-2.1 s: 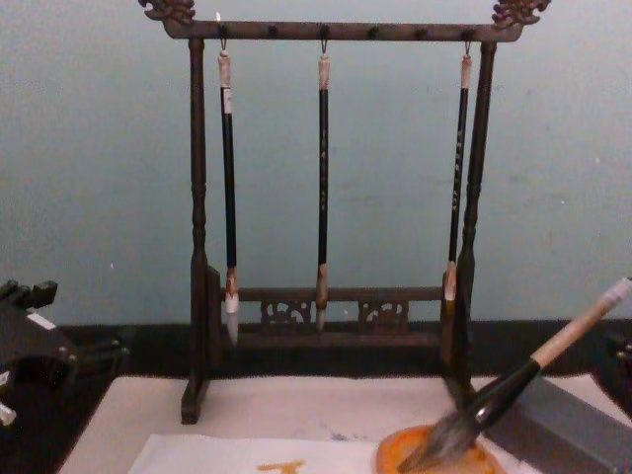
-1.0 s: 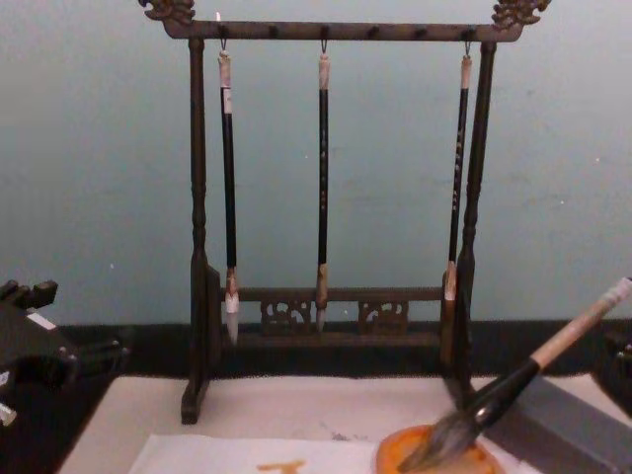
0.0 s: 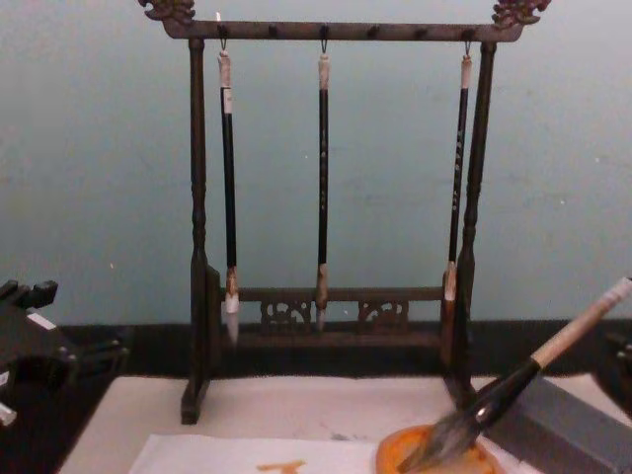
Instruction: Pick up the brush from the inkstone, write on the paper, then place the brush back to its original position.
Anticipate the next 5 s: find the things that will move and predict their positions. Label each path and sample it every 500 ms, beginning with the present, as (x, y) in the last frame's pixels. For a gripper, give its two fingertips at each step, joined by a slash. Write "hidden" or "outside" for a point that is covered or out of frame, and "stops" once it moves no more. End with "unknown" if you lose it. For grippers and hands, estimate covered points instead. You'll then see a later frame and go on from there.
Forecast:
robot's right gripper: (619, 344)/outside (619, 344)/outside (619, 344)/outside (615, 338)/outside (591, 327)/outside (586, 302)/outside (566, 288)/(614, 335) (548, 287)/(593, 336) (539, 292)/(583, 343) (534, 295)/(579, 346) (535, 296)/(578, 345)

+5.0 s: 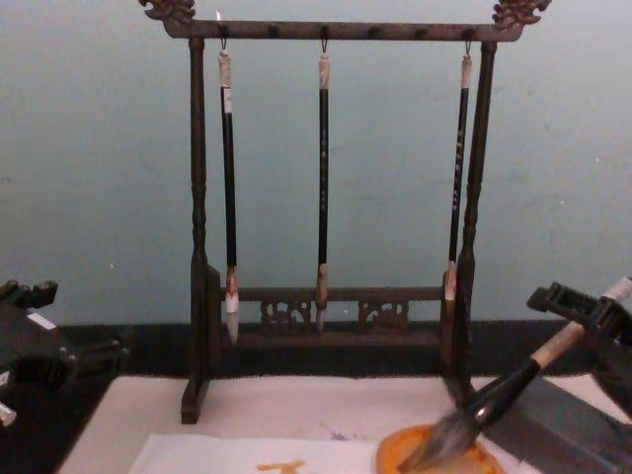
large calligraphy brush with wooden handle: (515, 380) (515, 380) (516, 378) (516, 378) (514, 346) (483, 305) (446, 261) (400, 244) (348, 269) (309, 287) (290, 302)
robot's right gripper: (535, 296)/(578, 345) (544, 307)/(568, 335) (555, 317)/(563, 326) (555, 317)/(563, 326) (553, 280)/(561, 290) (528, 216)/(536, 224) (474, 174)/(483, 178) (412, 167)/(423, 167) (349, 193)/(360, 190) (307, 212)/(318, 207) (287, 227)/(298, 221)

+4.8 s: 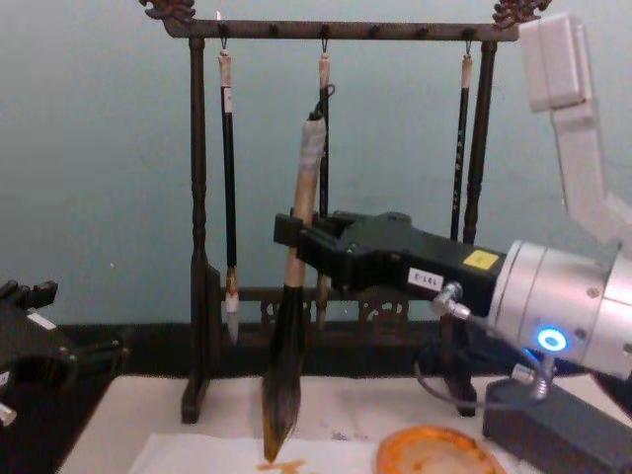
large calligraphy brush with wooden handle: (292, 296) (288, 311) (287, 321) (284, 327) (281, 332) (288, 306) (333, 244) (427, 220) (505, 257) (530, 308) (540, 351)
robot's right gripper: (290, 221)/(301, 215) (283, 236)/(294, 229) (282, 246)/(293, 239) (277, 251)/(288, 244) (272, 258)/(283, 250) (274, 246)/(285, 238) (327, 167)/(338, 163) (458, 131)/(467, 136) (550, 180)/(557, 190) (583, 241)/(588, 253) (588, 280)/(593, 292)

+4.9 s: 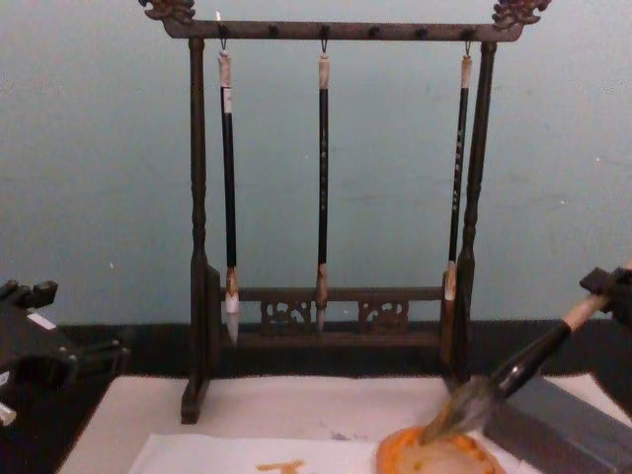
large calligraphy brush with wooden handle: (541, 349) (535, 363) (531, 372) (527, 376) (526, 380) (526, 384) stops
robot's right gripper: (589, 276)/(594, 288) (580, 293)/(586, 304) (577, 305)/(583, 316) (571, 310)/(576, 321) (571, 312)/(577, 324) (564, 302)/(578, 330) (557, 288)/(585, 344) (559, 288)/(589, 348) (592, 300)/(628, 361) (564, 305)/(630, 327) (528, 311)/(607, 297)

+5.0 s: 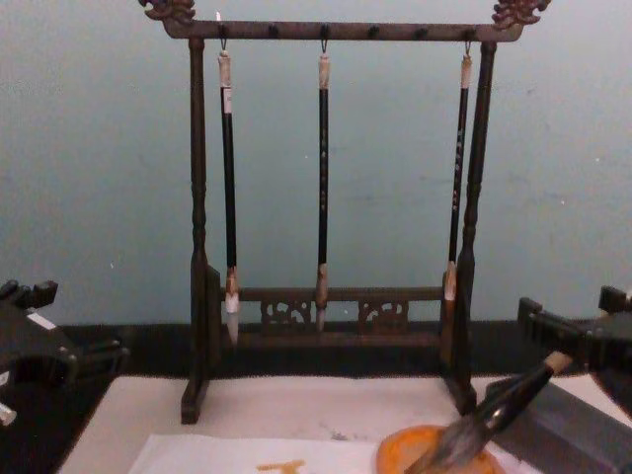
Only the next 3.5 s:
robot's right gripper: (528, 311)/(607, 297) (518, 336)/(597, 304) stops

